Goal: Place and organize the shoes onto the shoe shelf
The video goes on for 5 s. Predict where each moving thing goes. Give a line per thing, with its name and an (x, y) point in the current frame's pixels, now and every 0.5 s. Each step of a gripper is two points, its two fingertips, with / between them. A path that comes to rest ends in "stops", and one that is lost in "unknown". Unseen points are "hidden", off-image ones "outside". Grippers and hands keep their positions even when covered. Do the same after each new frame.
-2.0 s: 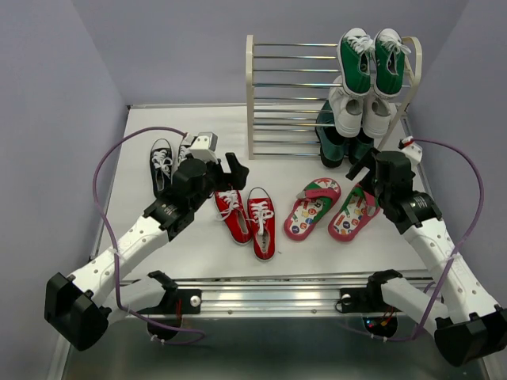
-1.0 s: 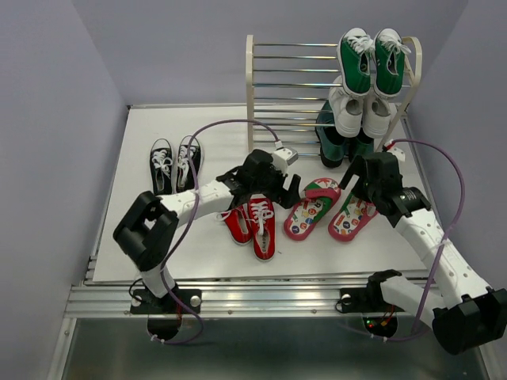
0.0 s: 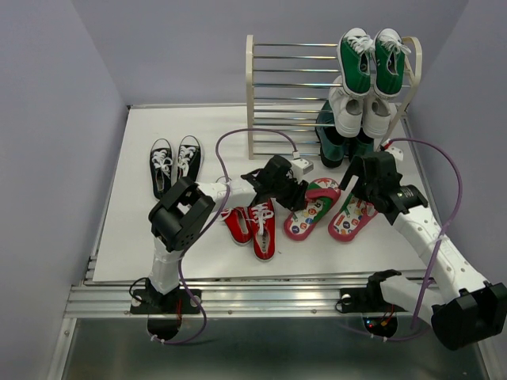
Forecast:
pink patterned flip-flop: (312, 208) (313, 208) (303, 203) (295, 189) (291, 170) (289, 157) (288, 144) (283, 139) (280, 135) (278, 135) (277, 128)
robot's left gripper: (298, 202)/(306, 207) (302, 201)/(302, 201) (292, 197)/(292, 197) (285, 185)/(285, 185) (281, 167)/(281, 167) (281, 148)/(281, 148) (278, 143)/(278, 143) (273, 138)/(273, 138) (271, 135)/(271, 135) (268, 136)/(268, 136) (268, 129)/(268, 129)

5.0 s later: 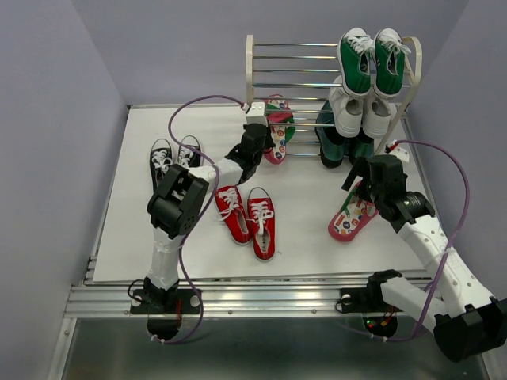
pink patterned flip-flop: (356, 211) (356, 211) (356, 211) (356, 211) (356, 211) (356, 211) (356, 211) (356, 212) (351, 212) (332, 208) (319, 189)
robot's left gripper: (267, 129)/(267, 129) (268, 131)/(268, 131) (263, 130)/(270, 130) (262, 128)/(276, 128) (261, 135)/(281, 135) (254, 167)/(277, 168) (242, 174)/(266, 174) (238, 175)/(263, 174) (235, 174)/(260, 173) stops
robot's right gripper: (347, 180)/(374, 191) (347, 180)/(375, 191) (347, 180)/(374, 191) (347, 180)/(374, 191) (351, 189)/(378, 202) (350, 220)/(375, 236) (358, 213)/(377, 226) (364, 214)/(372, 219) (368, 213)/(368, 214) (341, 210)/(342, 211) (322, 181)/(323, 181)

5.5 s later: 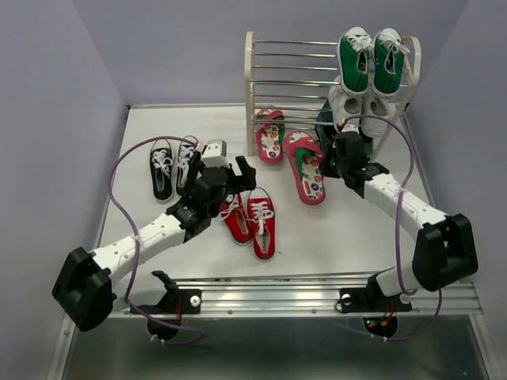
pink patterned flip-flop: (306, 168) (303, 158) (300, 149) (298, 140) (302, 137) stops
robot's left gripper: (228, 171)/(254, 169) (223, 171)/(249, 168) (217, 171)/(243, 168) (215, 172)/(241, 168) (214, 172)/(240, 169) (213, 172)/(239, 168) (212, 171)/(237, 167) (211, 171)/(236, 166) (209, 172)/(234, 168) stops
robot's right gripper: (320, 165)/(321, 166) (318, 156)/(319, 156) (317, 146)/(317, 146) (311, 142)/(312, 142) (316, 139)/(316, 140) (315, 134)/(316, 135) (313, 134)/(314, 135) (306, 130)/(317, 136) (301, 130)/(319, 140) (292, 148)/(316, 154) (290, 163)/(314, 165)

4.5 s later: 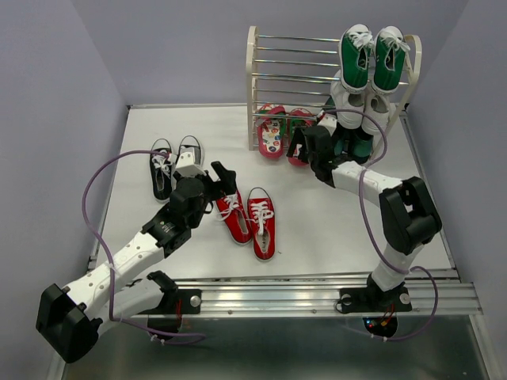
robot's left gripper: (208, 176)/(234, 172) (209, 176)/(234, 172) (209, 176)/(234, 172) (209, 176)/(234, 172) (208, 178)/(233, 173) (207, 185)/(232, 179) (206, 199)/(230, 191) (205, 213)/(228, 204) stops
robot's right gripper: (293, 147)/(317, 152) (290, 163)/(314, 165) (291, 160)/(310, 161) (289, 156)/(309, 157) (287, 155)/(310, 157) (285, 160)/(309, 162) (264, 216)/(290, 210) (265, 258)/(290, 246) (259, 256)/(282, 244) (258, 247)/(271, 242) (275, 236)/(276, 236)

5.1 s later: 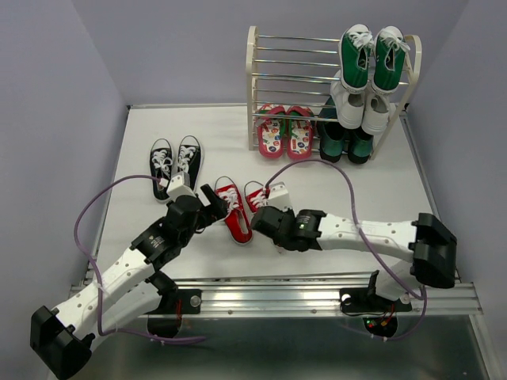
red sneaker: (265, 215) (283, 179) (297, 127) (303, 100) (302, 86) (308, 77) (313, 79) (312, 89) stops
robot's left gripper: (202, 211)/(225, 202) (203, 206)/(226, 197) (206, 205)/(229, 196) (206, 202)/(229, 194) (205, 202)/(227, 193) (202, 196)/(225, 187) (200, 196)/(223, 187) (198, 197)/(222, 187) (198, 199)/(221, 189) (203, 204)/(226, 194) (226, 221)/(251, 215)
robot's right gripper: (280, 228)/(280, 228) (294, 204)/(295, 204) (307, 156)/(307, 156) (309, 128)/(309, 128) (310, 113)/(310, 113) (311, 103)/(312, 103) (315, 102)/(316, 102) (313, 95)/(316, 96) (303, 93)/(322, 98) (299, 102)/(328, 106) (297, 153)/(325, 153)

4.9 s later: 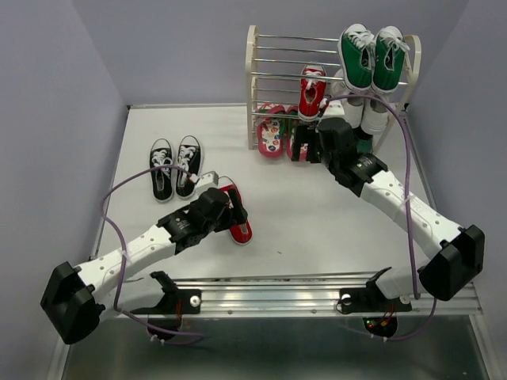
red sneaker: (233, 211) (233, 211) (233, 210) (232, 210) (238, 201) (266, 161) (273, 125) (276, 92) (276, 84) (278, 77) (280, 71)
robot's left gripper: (222, 220)/(246, 213) (228, 230)/(253, 226) (233, 233)/(249, 230) (239, 232)/(239, 232) (239, 226)/(239, 226) (258, 197)/(258, 197) (270, 160)/(270, 160) (275, 125)/(275, 125) (272, 118)/(272, 118) (273, 114)/(273, 114) (274, 106)/(274, 106)
robot's right gripper: (294, 145)/(322, 144) (312, 154)/(341, 156) (319, 154)/(349, 158) (321, 154)/(350, 158) (324, 159)/(353, 163) (335, 163)/(365, 170) (337, 168)/(366, 176) stops

